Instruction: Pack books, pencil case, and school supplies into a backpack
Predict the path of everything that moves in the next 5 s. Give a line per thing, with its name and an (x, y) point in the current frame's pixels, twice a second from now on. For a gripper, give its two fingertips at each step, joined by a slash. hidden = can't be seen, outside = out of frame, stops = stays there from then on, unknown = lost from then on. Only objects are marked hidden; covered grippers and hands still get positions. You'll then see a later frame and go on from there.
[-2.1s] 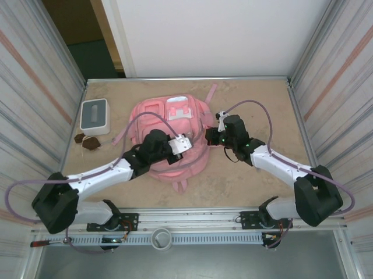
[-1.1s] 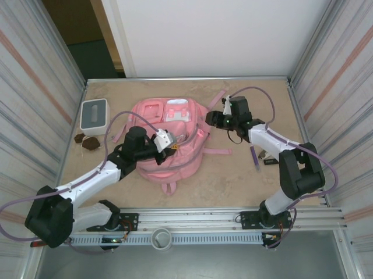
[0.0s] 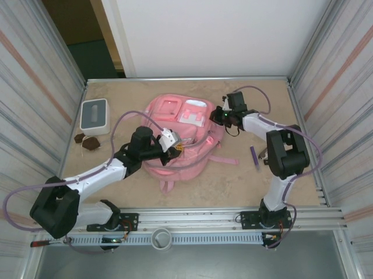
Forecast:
pink backpack: (181, 137) (184, 124) (176, 123) stops
robot's left gripper: (182, 144)/(183, 147) (148, 127)/(162, 133) (150, 127)/(171, 133) (152, 125)/(171, 132) (139, 129)/(158, 133) (154, 127)/(174, 133) (147, 127)/(167, 133) (142, 132)/(160, 136) (150, 132)/(165, 135) (154, 133)/(159, 135) (156, 134)/(156, 134)
robot's right gripper: (211, 116)/(211, 116) (212, 127)/(213, 127) (200, 128)/(208, 129) (197, 129)/(207, 130) stops

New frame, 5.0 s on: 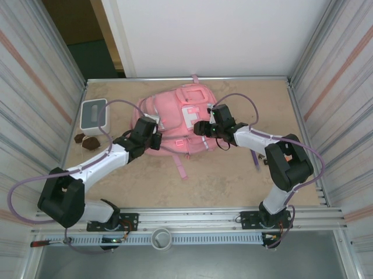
robot's left gripper: (156, 134)/(156, 134) (156, 134)/(156, 134) (164, 139)/(165, 139) (178, 142)/(179, 142) (179, 142)/(179, 142) (173, 143)/(173, 144) (168, 144)/(169, 144) (191, 145)/(191, 145) (183, 148)/(184, 148) (157, 147)/(157, 147) (148, 134)/(163, 140)
robot's right gripper: (196, 127)/(206, 129) (193, 144)/(206, 144) (201, 132)/(213, 134) (202, 132)/(215, 135) (184, 143)/(192, 147) (196, 140)/(196, 140) (203, 133)/(203, 133) (209, 139)/(219, 143) (210, 144)/(210, 144) (210, 143)/(210, 143) (209, 141)/(218, 143)

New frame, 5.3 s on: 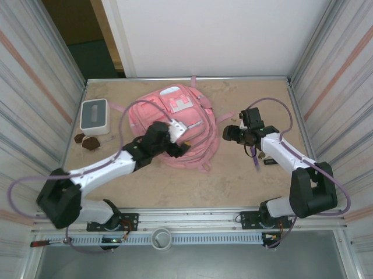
purple pen: (255, 158) (255, 158) (255, 158) (255, 158) (247, 158) (226, 147) (198, 131) (184, 126) hidden hidden hidden
robot's left gripper: (175, 128)/(188, 142) (181, 126)/(189, 139) (183, 128)/(187, 134) (184, 130)/(185, 131) (184, 129)/(184, 130) (181, 125)/(182, 125) (181, 112)/(182, 112) stops
robot's right gripper: (226, 134)/(240, 137) (230, 139)/(245, 142) (243, 148)/(258, 152) (244, 151)/(257, 154) (244, 154)/(249, 156) (236, 145)/(238, 146) (197, 121)/(198, 122) (187, 116)/(189, 121) (237, 117)/(250, 127) (262, 144)/(277, 154) (258, 151)/(267, 156)

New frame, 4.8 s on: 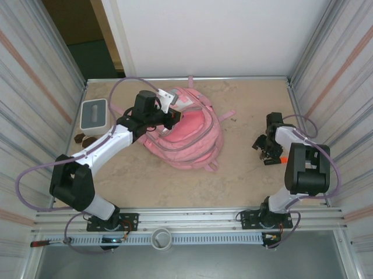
small beige stapler: (266, 153) (251, 146) hidden (185, 121) (178, 122) stops
black highlighter with orange cap: (276, 161) (276, 162) (276, 162) (276, 162) (276, 162) (276, 162) (274, 159) (243, 138) (211, 129) (199, 128) (190, 128)
robot's right gripper: (259, 149)/(271, 156) (249, 144)/(254, 146) (204, 128)/(209, 128) (182, 118)/(192, 123) (244, 121)/(259, 132) (268, 157)/(279, 167) (268, 163)/(272, 166) (239, 141)/(243, 142) (206, 135)/(209, 136) (190, 129)/(193, 130) (186, 125)/(193, 131)

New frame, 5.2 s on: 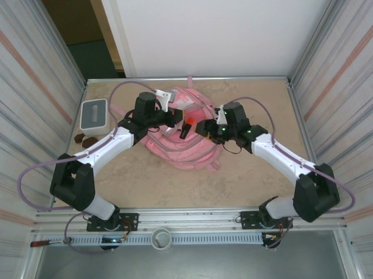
pink backpack: (180, 128) (181, 129) (183, 129) (184, 133) (185, 135) stops
black highlighter with orange cap: (187, 128) (188, 128) (190, 126) (195, 129) hidden hidden hidden hidden hidden hidden hidden
robot's left gripper: (185, 112)/(185, 112) (188, 112)/(188, 113) (189, 114)/(189, 114) (198, 122)/(199, 122) (209, 122)/(211, 123) (194, 114)/(204, 127) (190, 134)/(191, 149) (195, 142)/(195, 149) (195, 145)/(195, 147) (197, 144)/(197, 146) (196, 142)/(197, 143)
robot's right gripper: (195, 129)/(202, 133) (212, 134)/(222, 140) (220, 128)/(220, 128) (219, 114)/(219, 114) (219, 113)/(219, 113) (221, 103)/(226, 106) (226, 117)/(237, 121) (226, 126)/(238, 130) (223, 126)/(236, 129) (221, 132)/(235, 133) (206, 146)/(219, 144)

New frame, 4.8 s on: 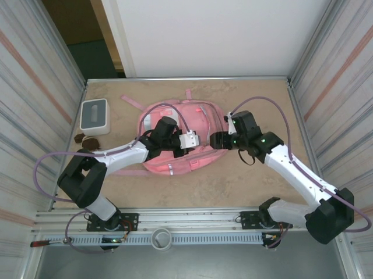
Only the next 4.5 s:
robot's left gripper: (197, 143)/(197, 144) (196, 142)/(197, 143) (196, 142)/(197, 143) (196, 141)/(197, 142) (197, 141)/(197, 142) (197, 141)/(197, 142) (197, 140)/(197, 141) (196, 141)/(196, 143) (201, 140)/(202, 151) (197, 145)/(198, 147)
robot's right gripper: (212, 138)/(226, 137) (203, 150)/(214, 148) (198, 148)/(208, 146) (202, 144)/(210, 143) (207, 142)/(214, 142) (208, 143)/(211, 142) (213, 141)/(213, 141) (217, 140)/(217, 140) (210, 145)/(210, 145) (210, 145)/(210, 145)

